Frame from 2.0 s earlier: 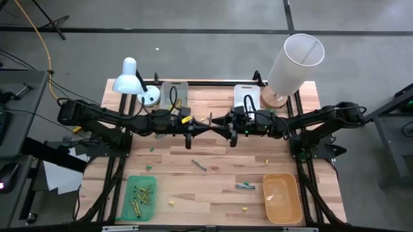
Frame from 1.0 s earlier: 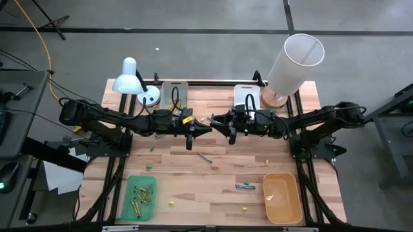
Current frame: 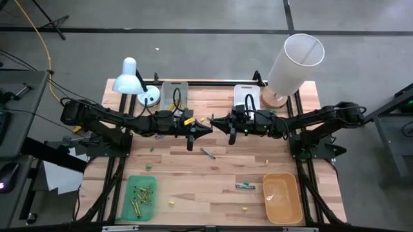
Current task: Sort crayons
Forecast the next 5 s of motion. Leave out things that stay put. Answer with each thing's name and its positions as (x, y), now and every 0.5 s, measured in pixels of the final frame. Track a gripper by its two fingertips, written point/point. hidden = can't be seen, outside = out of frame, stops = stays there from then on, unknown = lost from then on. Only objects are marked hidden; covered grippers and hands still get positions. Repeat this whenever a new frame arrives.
grey-wrapped crayon: (212, 121) (216, 120) (229, 113) (243, 107) (247, 108) (246, 112) stops
robot's left gripper: (212, 130)/(212, 130) (207, 126)/(207, 130) (183, 113)/(184, 118) (176, 112)/(177, 115) (175, 110)/(176, 113) (175, 110)/(176, 113) (175, 111)/(176, 114) (175, 111)/(176, 114) (175, 111)/(176, 114) (175, 111)/(176, 113) (178, 121)/(181, 125)
robot's right gripper: (211, 122)/(211, 122) (214, 119)/(214, 119) (236, 113)/(236, 113) (245, 110)/(245, 110) (249, 101)/(249, 101) (247, 106)/(247, 106) (247, 107)/(248, 108) (244, 104)/(249, 105) (239, 103)/(242, 101) (234, 121)/(235, 116) (233, 121)/(234, 115)

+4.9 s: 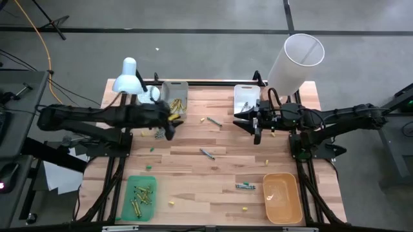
grey-wrapped crayon: (166, 132) (166, 132) (166, 132) (171, 132) (183, 132) (196, 132) (198, 130) (199, 125) stops
robot's left gripper: (180, 117)/(183, 121) (174, 130)/(177, 134) (170, 129)/(173, 132) (171, 132)/(174, 136) (173, 139)/(173, 140) (196, 134)/(196, 134) (199, 127)/(199, 127) (200, 123)/(200, 123) (200, 122)/(200, 122) (202, 122)/(202, 122) (203, 122)/(203, 122)
robot's right gripper: (233, 121)/(234, 116) (230, 122)/(231, 116) (228, 123)/(230, 118) (228, 123)/(229, 118) (228, 123)/(229, 118) (228, 123)/(229, 118) (218, 132)/(218, 127) (200, 137)/(200, 131) (198, 130)/(200, 124) (198, 127)/(199, 122) (198, 126)/(199, 124)

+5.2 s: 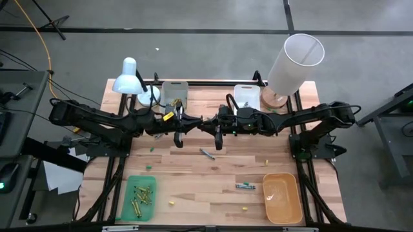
grey-wrapped crayon: (201, 123) (217, 118) (232, 112) (247, 104) hidden hidden hidden (235, 104) stops
robot's left gripper: (203, 121)/(203, 121) (201, 119)/(201, 122) (181, 113)/(182, 118) (179, 112)/(181, 117) (180, 113)/(182, 117) (180, 112)/(182, 117) stops
robot's right gripper: (198, 126)/(198, 125) (204, 123)/(204, 123) (240, 114)/(240, 114) (248, 111)/(248, 111) (248, 106)/(248, 106) (240, 105)/(241, 105) (243, 106)/(243, 107) (240, 104)/(245, 104) (239, 102)/(243, 100) (231, 124)/(232, 119) (231, 124)/(232, 118)

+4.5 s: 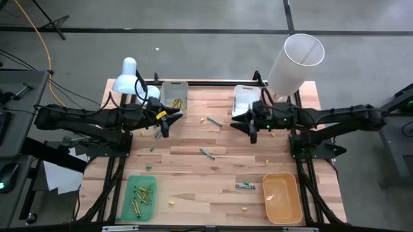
robot's left gripper: (180, 110)/(182, 114) (180, 109)/(182, 114) (170, 131)/(173, 135) (161, 136)/(163, 138) (162, 134)/(164, 136) (161, 134)/(164, 136) (159, 137)/(161, 139) (160, 132)/(162, 135) (158, 136)/(160, 138) (159, 139)/(159, 139) (178, 136)/(178, 136)

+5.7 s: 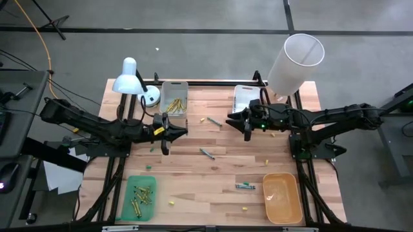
grey-wrapped crayon: (187, 127) (205, 128) (208, 124) (208, 125) (227, 121) (244, 123) (246, 115) hidden hidden hidden hidden
robot's left gripper: (188, 131)/(188, 131) (205, 132)/(205, 132) (208, 128)/(208, 128) (208, 129)/(208, 129) (194, 125)/(195, 130) (177, 117)/(179, 122) (176, 112)/(178, 116) (175, 104)/(178, 108) (179, 103)/(181, 107) stops
robot's right gripper: (226, 121)/(227, 117) (208, 128)/(209, 122) (205, 128)/(206, 123) (205, 126)/(205, 125) (219, 120)/(219, 120) (246, 125)/(246, 125) (245, 116)/(245, 116) (242, 103)/(242, 103) (239, 106)/(239, 106) (245, 107)/(245, 107) (244, 107)/(246, 107)

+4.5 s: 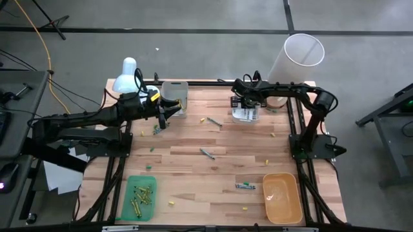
robot's left gripper: (179, 103)/(181, 108) (179, 103)/(181, 107) (179, 103)/(181, 107) (179, 103)/(181, 107) (179, 103)/(181, 107) (179, 102)/(181, 106) (179, 103)/(181, 106) (181, 106)/(181, 110) (182, 109)/(182, 114) (183, 108)/(184, 113) (197, 117)/(198, 123)
robot's right gripper: (245, 107)/(245, 107) (244, 107)/(246, 107) (244, 107)/(246, 107) (244, 107)/(246, 107) (243, 105)/(249, 105) (247, 99)/(253, 99) (244, 107)/(249, 104) (224, 122)/(226, 115) (224, 122)/(226, 116) (223, 122)/(226, 116) (232, 152)/(231, 146)

